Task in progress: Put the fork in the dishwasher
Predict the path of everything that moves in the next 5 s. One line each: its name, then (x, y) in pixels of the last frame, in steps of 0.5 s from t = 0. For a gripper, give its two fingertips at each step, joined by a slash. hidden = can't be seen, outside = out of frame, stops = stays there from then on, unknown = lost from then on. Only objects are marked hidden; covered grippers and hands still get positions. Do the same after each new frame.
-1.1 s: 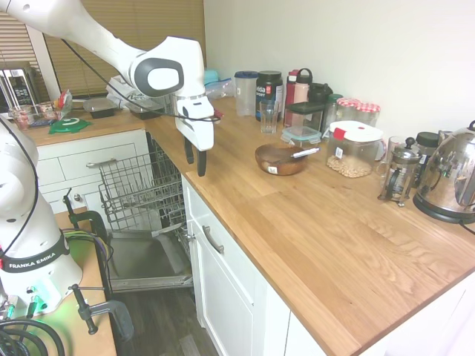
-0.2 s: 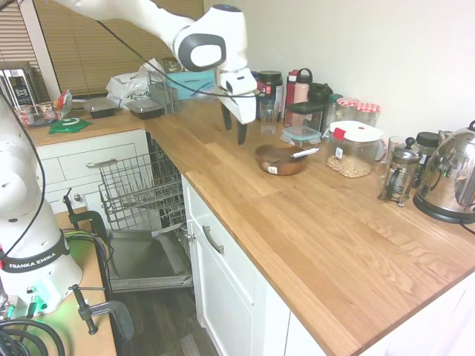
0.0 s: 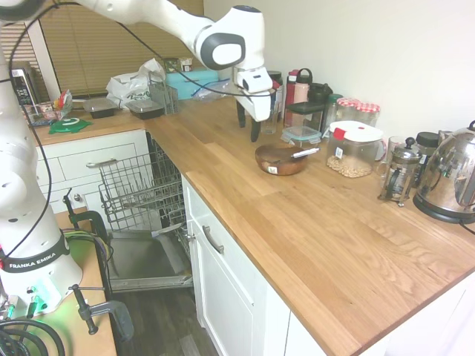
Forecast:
white-handled fork: (295, 156) (295, 156) (295, 156) (295, 156) (295, 155) (295, 154) (293, 137) (256, 112) (164, 122) (135, 151) (135, 166)
robot gripper: (253, 141)/(242, 127) (272, 150)/(263, 136) (283, 160)/(276, 147) (287, 162)/(282, 154) (287, 162)/(285, 157) (287, 161)/(286, 157) (286, 144)/(284, 140) (250, 118)/(248, 114) (162, 125)/(159, 122) (133, 155)/(130, 152) (132, 169)/(130, 165)

